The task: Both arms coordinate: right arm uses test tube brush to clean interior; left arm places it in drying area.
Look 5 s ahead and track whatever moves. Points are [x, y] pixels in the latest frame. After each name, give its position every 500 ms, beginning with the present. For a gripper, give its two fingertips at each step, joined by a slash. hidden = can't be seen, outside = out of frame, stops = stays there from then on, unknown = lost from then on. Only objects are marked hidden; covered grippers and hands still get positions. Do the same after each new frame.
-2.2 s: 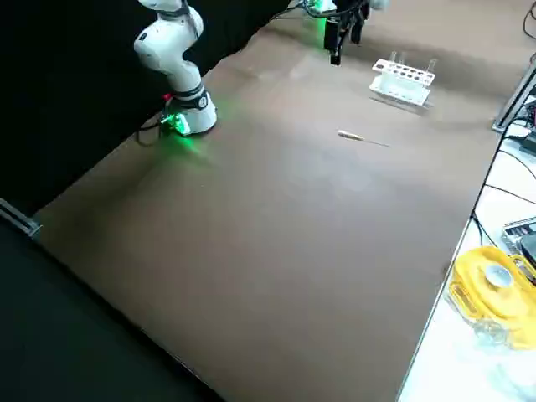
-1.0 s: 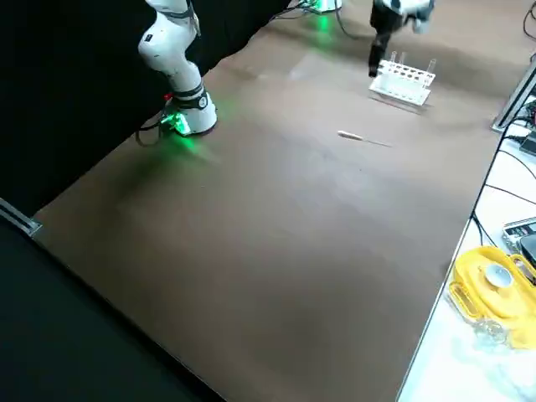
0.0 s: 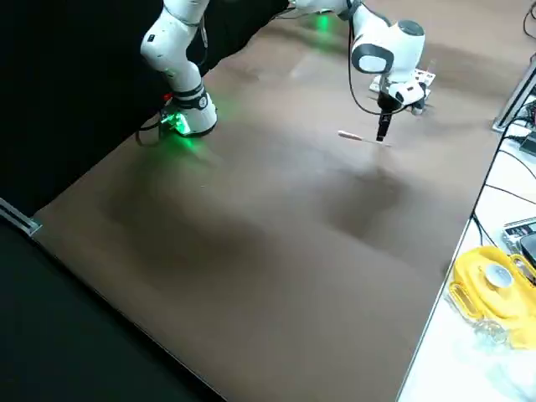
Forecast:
test tube brush with white bristles: [363, 139] [363, 139] [364, 138] [364, 137] [366, 134] [371, 129] [380, 118] [389, 108] [394, 101] hidden hidden
left gripper: [379, 140]/[383, 134] [374, 145]/[376, 140] [371, 146]/[373, 142] [373, 141]/[375, 138] [377, 136]/[379, 133] [384, 128]/[386, 125] [392, 114]/[393, 110] [400, 100]/[401, 96] [407, 84]/[408, 81] [413, 66]/[414, 63] [416, 54]/[416, 51]
right gripper: outside outside [449, 6]/[475, 11] [446, 18]/[474, 21] [442, 26]/[470, 30] [438, 32]/[465, 36] [437, 37]/[463, 41] [436, 42]/[461, 46] [437, 44]/[461, 48] [439, 44]/[464, 48] [441, 44]/[466, 48]

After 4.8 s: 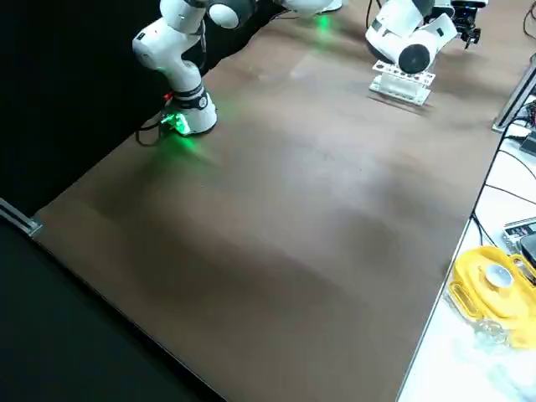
left gripper: [416, 55]/[417, 52] [414, 52]/[415, 48] [412, 48]/[413, 45] [411, 47]/[412, 43] [410, 49]/[411, 45] [410, 50]/[411, 46] [409, 51]/[410, 47] [408, 53]/[409, 50] [406, 59]/[407, 55] [405, 63]/[406, 59] [405, 65]/[406, 61]
right gripper: [441, 44]/[466, 48] [441, 44]/[466, 48] [441, 44]/[466, 48] [441, 44]/[466, 48] [440, 45]/[466, 48] [440, 45]/[465, 49] [439, 46]/[465, 50] [438, 47]/[463, 51] [436, 49]/[460, 53] [433, 52]/[457, 56] [430, 54]/[454, 59]

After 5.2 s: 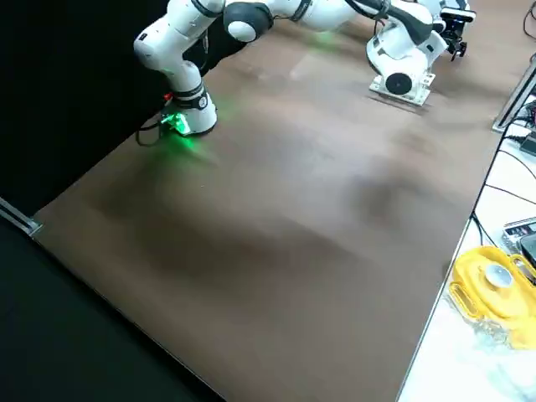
left gripper: [405, 65]/[405, 62] [404, 66]/[405, 62] [404, 66]/[405, 63] [404, 66]/[405, 62] [407, 63]/[407, 59] [409, 60]/[410, 56] [411, 57]/[412, 54] [412, 58]/[413, 55] [414, 65]/[415, 62] [410, 75]/[412, 72] [407, 86]/[409, 82]
right gripper: [429, 55]/[452, 60] [427, 57]/[450, 62] [425, 58]/[447, 63] [423, 60]/[446, 65] [423, 60]/[445, 65] [422, 61]/[445, 66] [421, 63]/[443, 68] [418, 67]/[439, 73] [417, 70]/[437, 75] [420, 72]/[436, 77] [422, 74]/[435, 78]

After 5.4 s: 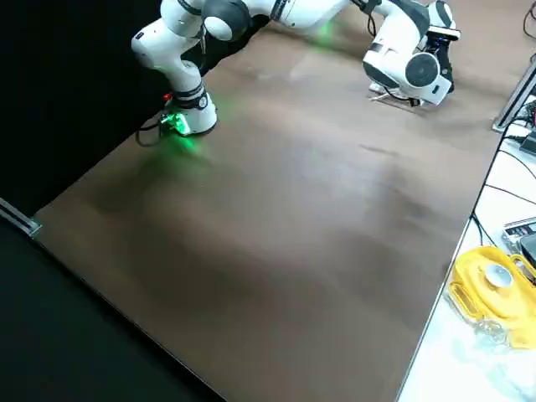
test tube brush with white bristles: [393, 95] [392, 99] [388, 107] [383, 114] [380, 117] [376, 120] stops
clear glass test tube: hidden hidden hidden [437, 66] [443, 56] [449, 46] [448, 39] [445, 33] [441, 27] stops
left gripper: [405, 94]/[406, 90] [405, 102]/[406, 98] [398, 112]/[401, 108] [391, 120]/[394, 117] [387, 125]/[391, 120] [383, 129]/[387, 123] [379, 121]/[386, 111] [375, 106]/[386, 91] [372, 91]/[385, 71] [357, 73]/[373, 53] [340, 55]/[359, 35]
right gripper: [425, 76]/[434, 79] [425, 76]/[433, 78] [429, 72]/[435, 74] [434, 64]/[441, 66] [441, 52]/[448, 54] [448, 41]/[455, 43] [448, 34]/[454, 35] [443, 29]/[449, 27] [439, 24]/[445, 20] [438, 25]/[444, 23] [438, 27]/[445, 27]

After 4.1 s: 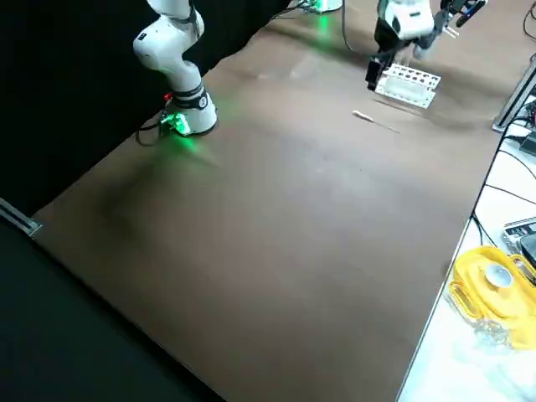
clear glass test tube: [441, 26] [441, 25] [442, 24] [444, 24] [451, 31] [447, 40] [444, 48] stops
left gripper: [371, 89]/[385, 69] [354, 71]/[371, 50] [338, 53]/[357, 32] [322, 36]/[343, 16] [318, 44]/[338, 23] stops
right gripper: [438, 23]/[444, 19] [438, 25]/[444, 23] [438, 27]/[445, 27] [438, 30]/[446, 31] [445, 35]/[452, 37] [442, 41]/[450, 43] [440, 48]/[448, 49] stops

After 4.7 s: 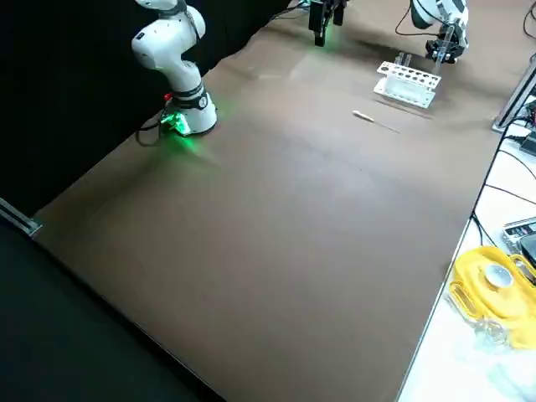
clear glass test tube: [444, 50] [445, 51] [447, 51] [447, 52] [445, 54] [443, 56] [441, 58] [440, 61] [438, 70] stops
right gripper: [440, 49]/[447, 51] [441, 50]/[449, 51] [443, 50]/[450, 52] [443, 51]/[451, 53] [441, 53]/[449, 55] [439, 55]/[447, 57] [437, 57]/[445, 59] [436, 60]/[443, 62] [429, 62]/[447, 66] [436, 51]/[461, 54] outside

